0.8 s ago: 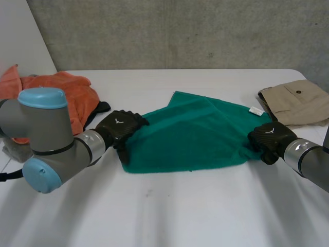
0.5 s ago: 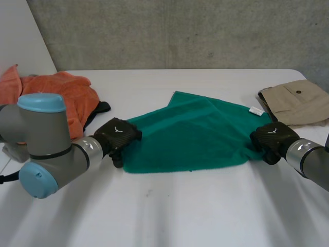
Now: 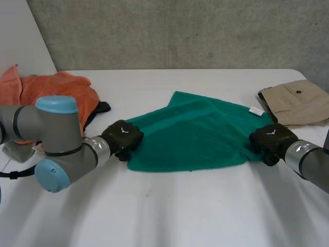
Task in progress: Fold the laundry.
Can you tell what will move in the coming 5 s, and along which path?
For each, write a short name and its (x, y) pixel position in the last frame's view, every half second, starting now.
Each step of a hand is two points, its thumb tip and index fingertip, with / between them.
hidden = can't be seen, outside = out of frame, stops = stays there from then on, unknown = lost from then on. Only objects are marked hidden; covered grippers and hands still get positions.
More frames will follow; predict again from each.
green towel: (197, 134) (199, 133) (186, 134) (175, 130) (166, 123) (187, 132) (204, 76) (196, 84) (189, 124) (188, 130) (189, 130)
left robot hand: (125, 158)/(135, 148) (131, 141)/(138, 132) (129, 113)/(132, 103) (131, 87)/(131, 76) (132, 74)/(132, 63) (119, 95)/(120, 86) outside (129, 138)/(134, 129) (111, 140)/(123, 117) (95, 155)/(112, 126) (94, 165)/(109, 142)
right robot hand: (265, 161)/(256, 150) (275, 145)/(268, 136) (230, 101)/(226, 66) (207, 119)/(204, 76) (212, 171)/(209, 149) (248, 139)/(245, 129) outside (251, 122)/(245, 114) (265, 139)/(255, 113) (272, 164)/(261, 134) (273, 166)/(265, 146)

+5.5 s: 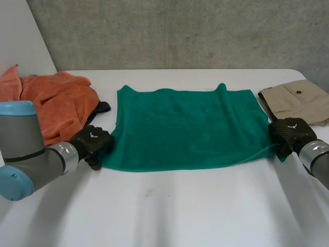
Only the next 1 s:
left robot hand: (98, 167)/(108, 152) (105, 155)/(113, 146) (80, 156)/(88, 147)
right robot hand: (278, 154)/(272, 143) (276, 156)/(270, 146) (288, 168)/(282, 158)

